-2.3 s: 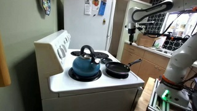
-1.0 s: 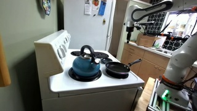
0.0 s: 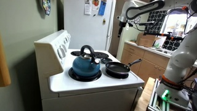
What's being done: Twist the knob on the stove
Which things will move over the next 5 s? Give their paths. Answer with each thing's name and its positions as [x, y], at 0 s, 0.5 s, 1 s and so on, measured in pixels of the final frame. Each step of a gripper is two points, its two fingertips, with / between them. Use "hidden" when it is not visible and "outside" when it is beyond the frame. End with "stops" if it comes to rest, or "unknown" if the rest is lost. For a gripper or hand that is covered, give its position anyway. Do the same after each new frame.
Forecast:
gripper: [119, 34]/[119, 37] [119, 34]/[118, 37] [112, 32]/[112, 35] [103, 33]/[103, 35] [102, 33]/[102, 35] [97, 33]/[97, 35] [89, 34]/[90, 35] [81, 35]/[83, 37] [81, 35]/[82, 36] [77, 36]/[77, 37] [72, 38]/[71, 39]

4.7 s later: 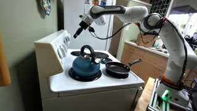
gripper: [74, 37]/[74, 38] [70, 38]/[70, 39] [69, 37]/[68, 39] [68, 38]/[68, 38] stops

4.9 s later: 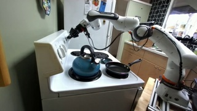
gripper: [69, 39]/[68, 38] [69, 39]/[68, 38] [69, 39]/[68, 38] [68, 39]/[65, 36] [72, 37]/[66, 34] [75, 33]/[68, 31] [78, 30]/[72, 29] [83, 27]/[76, 28] [89, 26]/[82, 26] [97, 27]/[90, 27] [100, 28]/[92, 28]

